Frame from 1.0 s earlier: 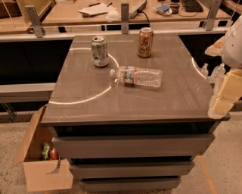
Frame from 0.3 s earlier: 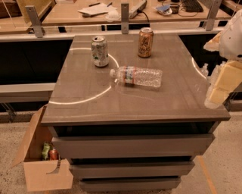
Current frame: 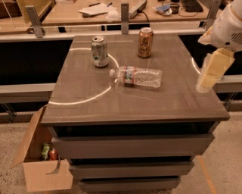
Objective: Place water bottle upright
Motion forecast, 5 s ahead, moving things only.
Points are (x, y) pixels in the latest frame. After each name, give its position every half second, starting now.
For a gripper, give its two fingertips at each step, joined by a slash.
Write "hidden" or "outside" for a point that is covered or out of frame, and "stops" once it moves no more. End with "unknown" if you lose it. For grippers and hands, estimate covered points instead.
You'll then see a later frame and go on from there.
clear plastic water bottle: (137, 76) (137, 76) (137, 76) (137, 76) (137, 76) (137, 76) (137, 76) (138, 75) (140, 73) (145, 65) (149, 57)
robot gripper with yellow fingers: (201, 90)/(200, 79) (184, 83)/(184, 73) (167, 84)/(167, 73) (153, 86)/(154, 74) (143, 87)/(144, 74) (132, 88)/(134, 74) (129, 86)/(131, 73) (130, 81)/(132, 71) (132, 78)/(134, 69) (137, 69)/(139, 59) (141, 59)/(145, 48)

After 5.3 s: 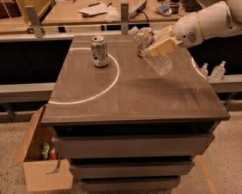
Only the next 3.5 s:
clear plastic water bottle: (152, 52) (152, 53) (153, 55) (154, 57) (155, 59) (158, 61) (162, 61) (162, 61)
robot gripper with yellow fingers: (144, 53)/(148, 41) (148, 55)/(152, 42) (151, 57)/(156, 44) (152, 60)/(158, 47) (154, 62)/(160, 50) (158, 66)/(163, 51) (163, 76)/(171, 50) (173, 82)/(175, 51)

